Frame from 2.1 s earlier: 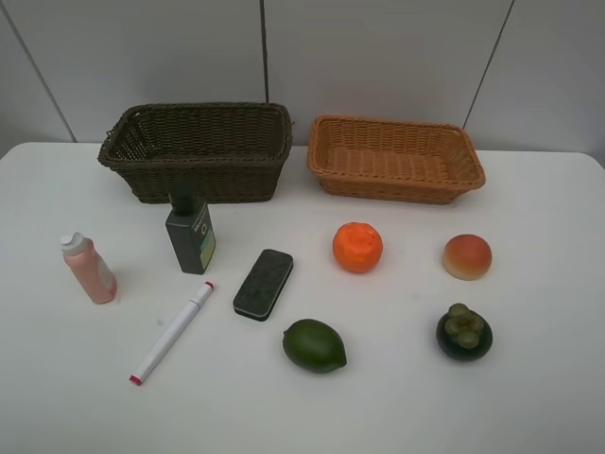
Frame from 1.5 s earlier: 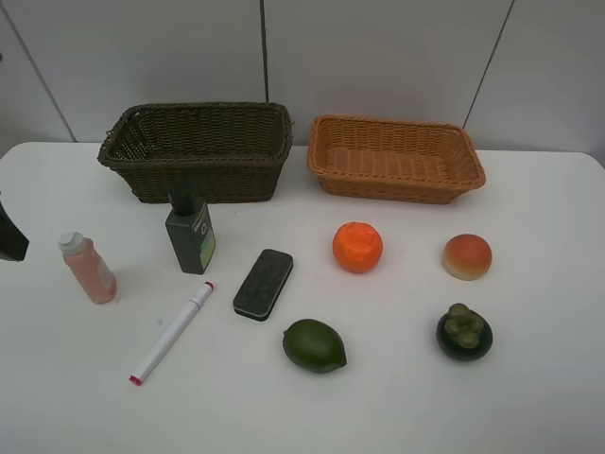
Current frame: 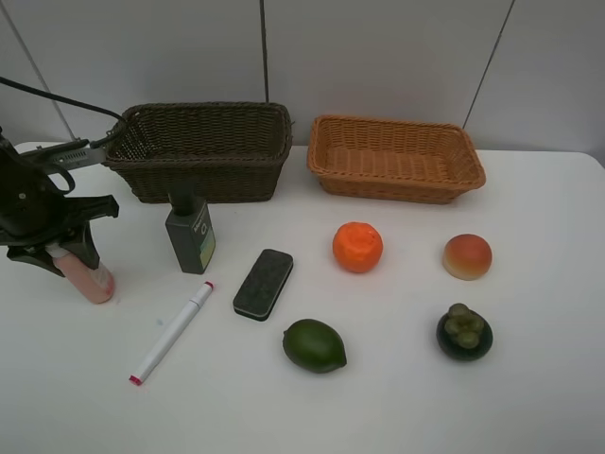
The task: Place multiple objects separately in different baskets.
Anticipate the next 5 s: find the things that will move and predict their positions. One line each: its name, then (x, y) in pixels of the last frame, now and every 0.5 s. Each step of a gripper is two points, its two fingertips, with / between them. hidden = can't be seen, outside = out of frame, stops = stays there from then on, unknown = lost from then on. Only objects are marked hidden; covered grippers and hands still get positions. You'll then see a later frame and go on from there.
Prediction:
pink bottle with white cap: (83, 273) (103, 231) (124, 188) (144, 145) (155, 142) (164, 140) (164, 140) hidden hidden hidden hidden
dark green square bottle: (190, 230) (190, 230) (190, 230) (190, 230) (190, 230) (190, 230) (190, 230) (190, 230) (191, 230) (192, 230) (191, 196)
left gripper: (64, 276)/(95, 268) (84, 230)/(114, 223) (103, 185)/(133, 177) (122, 139)/(152, 132) (101, 132)/(149, 119) (92, 136)/(156, 124) (136, 177)/(204, 189) (151, 212)/(218, 227) (163, 229)/(213, 240) (172, 241)/(202, 249) (166, 206)/(200, 210)

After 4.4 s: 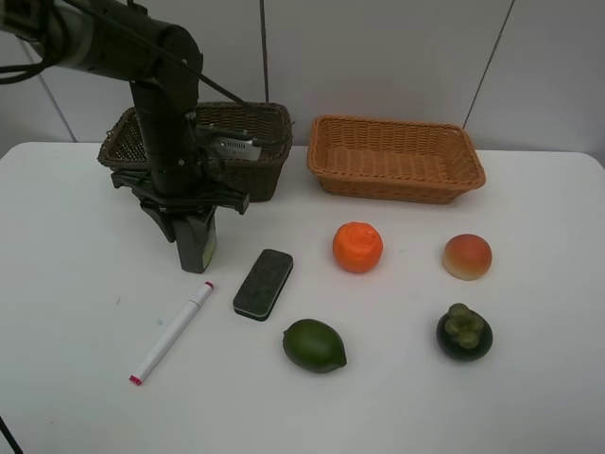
dark green square bottle: (192, 230) (191, 201) (191, 159) (206, 141) (233, 151) stops
white marker with red ends: (172, 333) (172, 333) (172, 333) (172, 333) (172, 333) (172, 333) (172, 333) (172, 333) (174, 319) (176, 202) (189, 102)
left gripper: (172, 241)/(202, 249) (167, 211)/(200, 215) (159, 167)/(197, 166) (155, 130)/(203, 126) (144, 138)/(206, 138) (109, 252)/(178, 269) (129, 309)/(189, 333) (146, 321)/(197, 341) (158, 313)/(190, 327) (168, 204)/(184, 210) (172, 89)/(196, 91)

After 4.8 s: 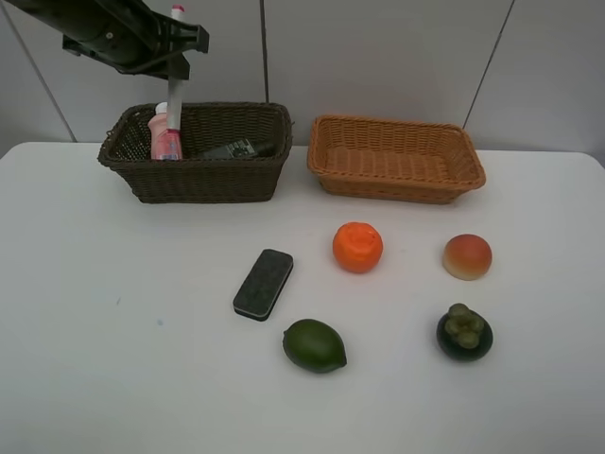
white marker with red ends: (176, 70) (208, 147) (207, 152) stops
black board eraser: (263, 285) (263, 285) (263, 285) (263, 285) (263, 285) (263, 285) (261, 287) (256, 159) (211, 101) (185, 131) (188, 154)
left gripper: (168, 78)/(183, 79) (177, 105)/(213, 107) (177, 130)/(234, 131) (219, 200)/(278, 211) (249, 256)/(309, 275) (243, 268)/(299, 292) (246, 282)/(281, 297) (240, 156)/(277, 164) (194, 100)/(231, 103) (152, 103)/(203, 103) (81, 119)/(151, 119)

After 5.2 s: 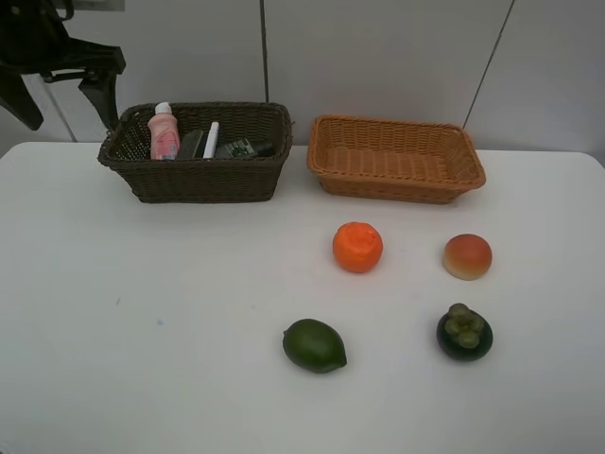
right gripper: outside outside outside outside outside outside outside (565, 228)/(603, 230) (533, 235)/(578, 235) (476, 248)/(531, 245) (436, 261)/(496, 255)

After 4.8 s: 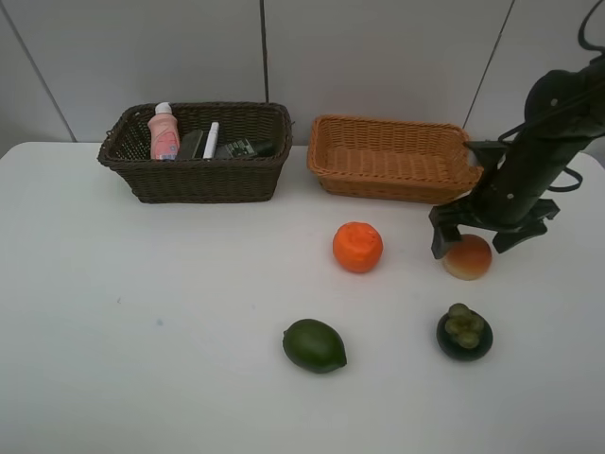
red and yellow peach: (467, 256) (467, 256) (461, 210) (454, 152) (442, 130) (427, 137) (411, 144) (416, 143) hidden hidden (415, 143)
orange tangerine: (357, 247) (357, 247) (357, 247) (357, 247) (357, 247) (357, 247) (357, 247) (357, 247) (359, 248) (370, 222) (393, 135)
right gripper: (438, 257)/(498, 252) (432, 270)/(493, 261) (430, 223)/(484, 215) (428, 161)/(476, 155) (412, 148)/(460, 141) (384, 172)/(438, 164) (355, 197)/(417, 186) (336, 242)/(392, 222) (336, 275)/(386, 251) (347, 245)/(393, 224) (366, 150)/(417, 140)

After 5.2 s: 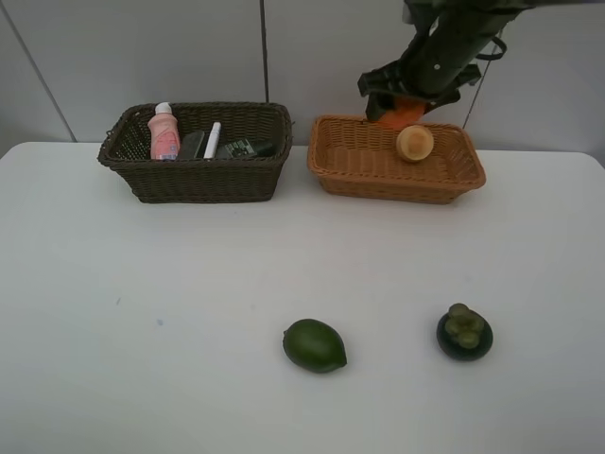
red and yellow peach: (415, 143) (409, 143) (374, 144) (376, 145) (387, 146) stops
orange tangerine: (401, 107) (444, 152) (439, 162) stops
dark mangosteen with green top: (464, 334) (464, 334) (464, 334) (464, 334) (464, 334) (464, 334) (464, 334) (447, 279) (427, 214) (407, 149) (388, 146)
right gripper: (372, 120)/(424, 113) (417, 159)/(468, 162) (432, 152)/(493, 158) (453, 229)/(529, 228) (444, 304)/(519, 298) (434, 327)/(506, 323) (425, 342)/(495, 340) (411, 291)/(474, 288) (397, 227)/(452, 223) (382, 164)/(429, 158) (367, 156)/(408, 151)

